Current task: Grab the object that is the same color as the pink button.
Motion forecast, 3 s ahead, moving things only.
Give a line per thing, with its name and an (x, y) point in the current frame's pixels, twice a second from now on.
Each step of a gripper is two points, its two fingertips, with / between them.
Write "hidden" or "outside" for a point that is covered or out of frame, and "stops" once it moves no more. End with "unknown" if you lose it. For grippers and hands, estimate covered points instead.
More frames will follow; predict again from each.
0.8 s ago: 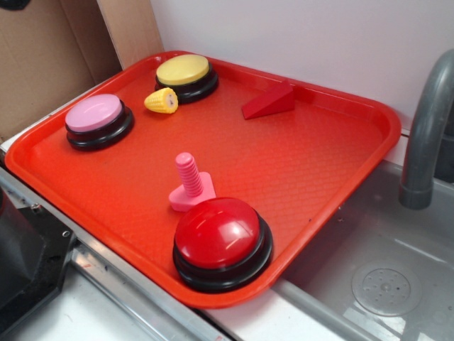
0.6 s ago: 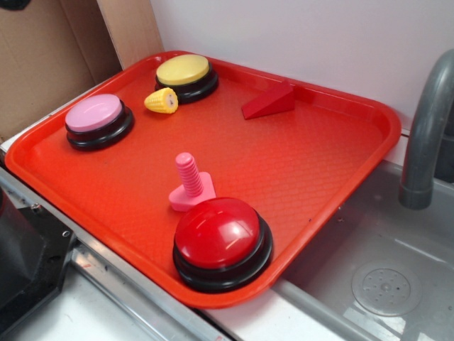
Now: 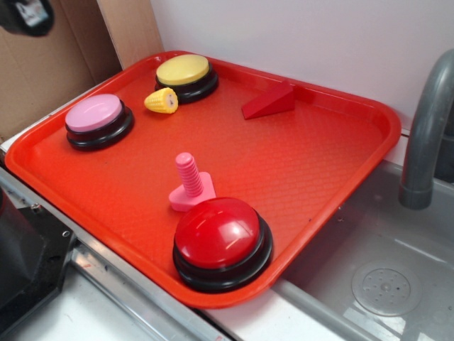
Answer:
pink toy bolt: (192, 184) (192, 184) (192, 184) (192, 184) (187, 183) (168, 164) (149, 144)
robot's right gripper: (7, 23)/(46, 31) (63, 66)/(117, 76) (134, 136)/(193, 139) (161, 179)/(219, 182) (167, 181)/(211, 184) (169, 175)/(195, 178) (141, 133)/(166, 138)

